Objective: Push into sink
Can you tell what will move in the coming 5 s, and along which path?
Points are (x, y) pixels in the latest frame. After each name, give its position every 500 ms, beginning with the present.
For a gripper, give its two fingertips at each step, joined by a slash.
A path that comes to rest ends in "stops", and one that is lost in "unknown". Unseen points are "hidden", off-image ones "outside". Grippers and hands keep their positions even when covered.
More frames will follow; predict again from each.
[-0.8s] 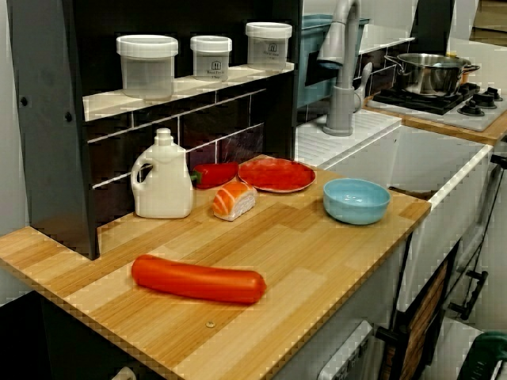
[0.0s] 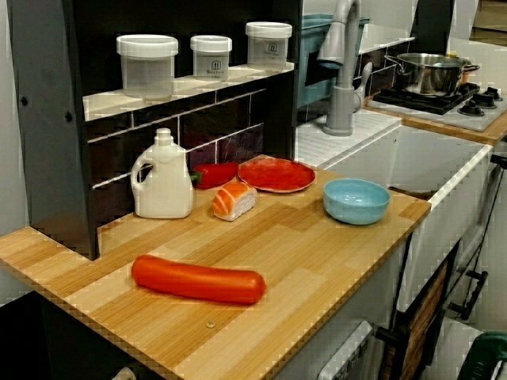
light blue bowl: (356, 201) (356, 201) (356, 201) (356, 201) (356, 201) (356, 201) (359, 199) (363, 196) (367, 193) stops
black robot gripper: outside (426, 108)/(440, 98) (389, 153)/(404, 142) (342, 208)/(358, 198) (315, 237)/(332, 227) (318, 226)/(332, 218) (338, 206)/(353, 197) (363, 184)/(379, 174) (388, 162)/(405, 150) (348, 191)/(363, 178) (343, 211)/(357, 200)

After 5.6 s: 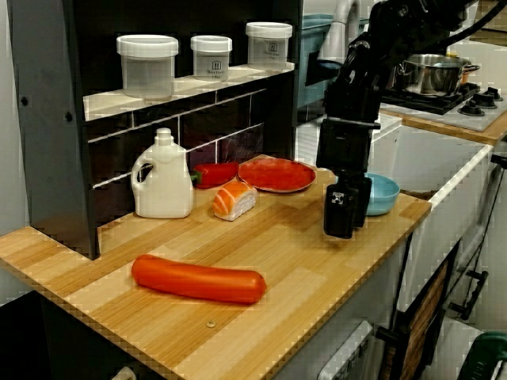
black robot gripper: (337, 236)/(351, 226) (363, 222)/(376, 210) (389, 208)/(401, 195) (415, 194)/(426, 180) (421, 191)/(431, 177) stops

